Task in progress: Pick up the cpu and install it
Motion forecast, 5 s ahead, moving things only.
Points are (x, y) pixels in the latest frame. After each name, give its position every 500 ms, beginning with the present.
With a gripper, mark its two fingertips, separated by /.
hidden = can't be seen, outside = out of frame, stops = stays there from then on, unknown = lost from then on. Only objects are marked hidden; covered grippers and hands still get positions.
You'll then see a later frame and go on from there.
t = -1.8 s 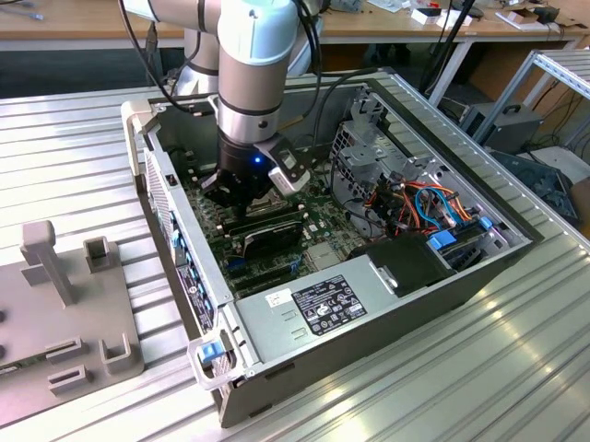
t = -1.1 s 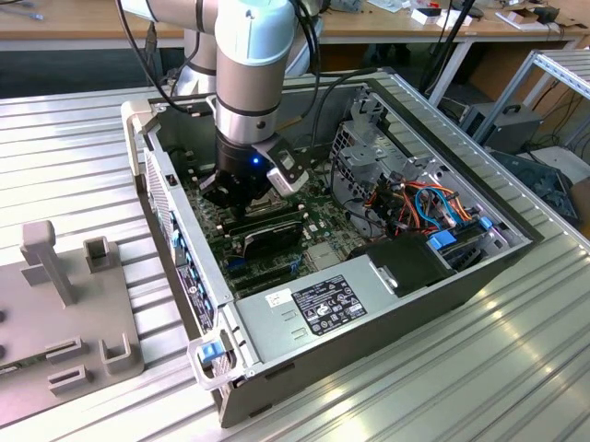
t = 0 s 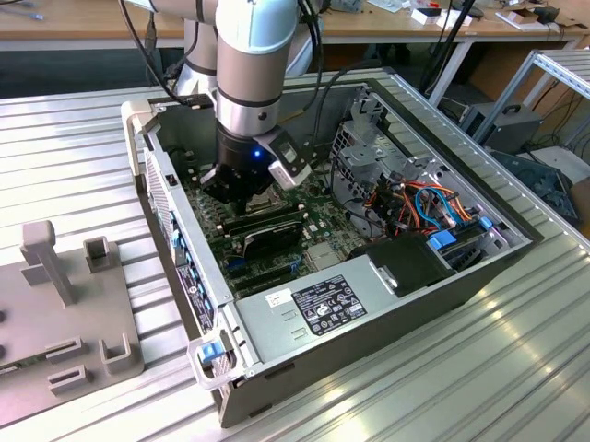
gripper: (240, 211)/(239, 211) (241, 205)/(240, 205) (241, 202)/(241, 202) (245, 201)/(245, 201) (258, 197)/(258, 198) (263, 193)/(263, 193) (261, 187)/(260, 187) (260, 185)/(260, 185) (258, 182)/(258, 182) stops

